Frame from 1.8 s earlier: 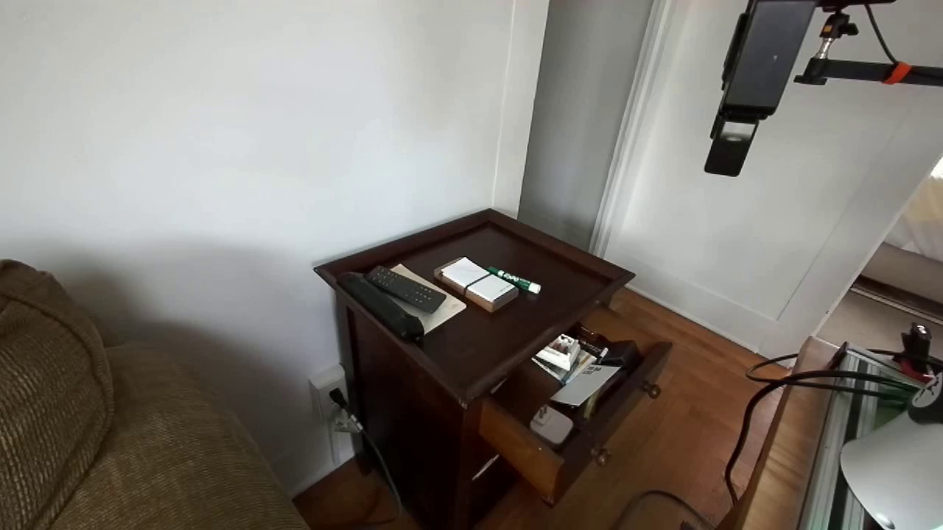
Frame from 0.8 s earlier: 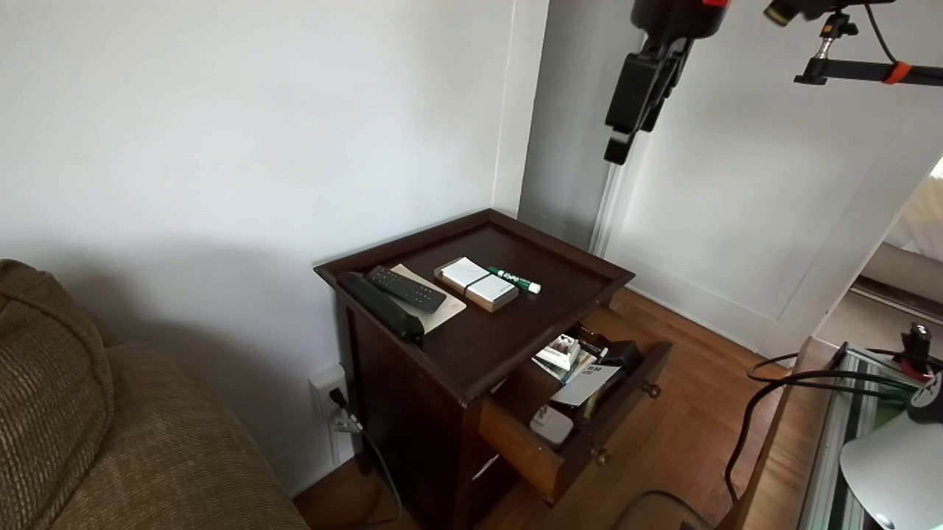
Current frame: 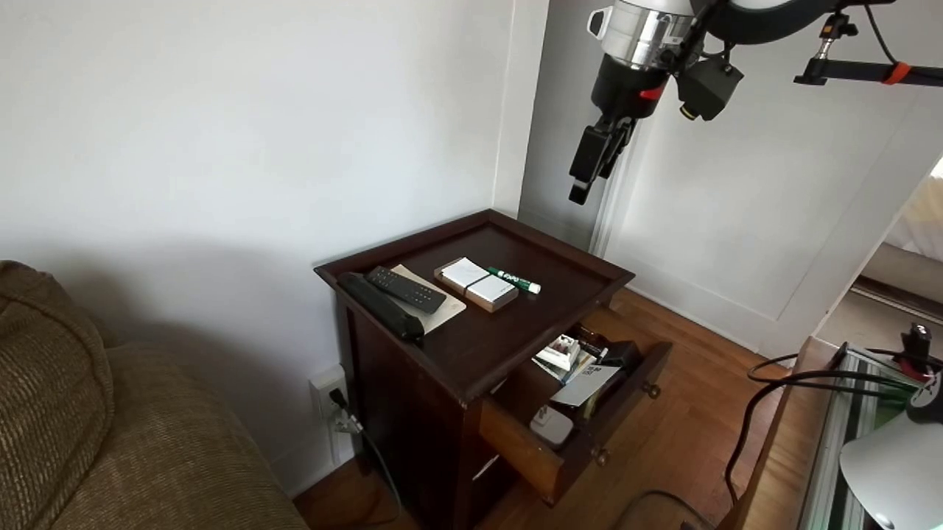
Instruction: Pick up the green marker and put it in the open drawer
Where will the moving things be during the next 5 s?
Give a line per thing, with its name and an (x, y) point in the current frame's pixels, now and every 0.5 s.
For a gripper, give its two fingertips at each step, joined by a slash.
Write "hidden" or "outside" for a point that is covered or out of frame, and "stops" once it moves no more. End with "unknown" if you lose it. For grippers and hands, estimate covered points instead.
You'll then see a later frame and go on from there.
green marker: (514, 280) (514, 280) (514, 280) (514, 280) (514, 280) (514, 280) (514, 280) (516, 279) (521, 278) (533, 278) (554, 283)
gripper: (600, 175)/(577, 201) (602, 181)/(578, 204) (588, 218)/(565, 239) (585, 217)/(562, 238) (587, 228)/(562, 246) (566, 256)/(541, 273) (539, 265)/(517, 282) (524, 275)/(514, 283) (526, 280)/(520, 284) (537, 279)/(531, 282) (559, 283)/(551, 286)

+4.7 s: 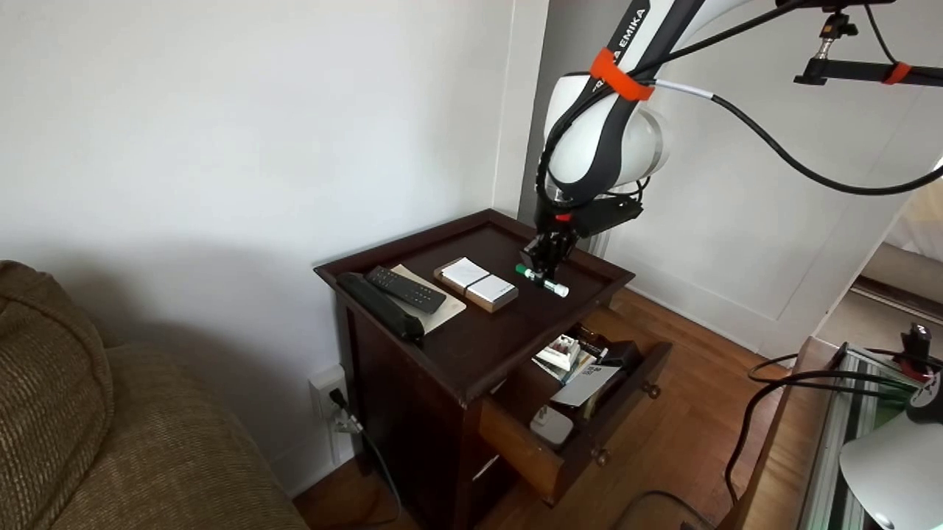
green marker: (542, 280) (563, 286) (569, 286) (580, 307) (591, 328) (600, 348) (584, 363) (577, 371) stops
gripper: (546, 281)/(540, 285) (568, 286)/(558, 288) (571, 285)/(561, 286) (594, 305)/(583, 305) (608, 333)/(596, 330) (610, 352)/(599, 348) (622, 365)/(597, 355) (647, 367)/(597, 350) (639, 331)/(587, 324) (622, 301)/(571, 304) (629, 277)/(583, 290)

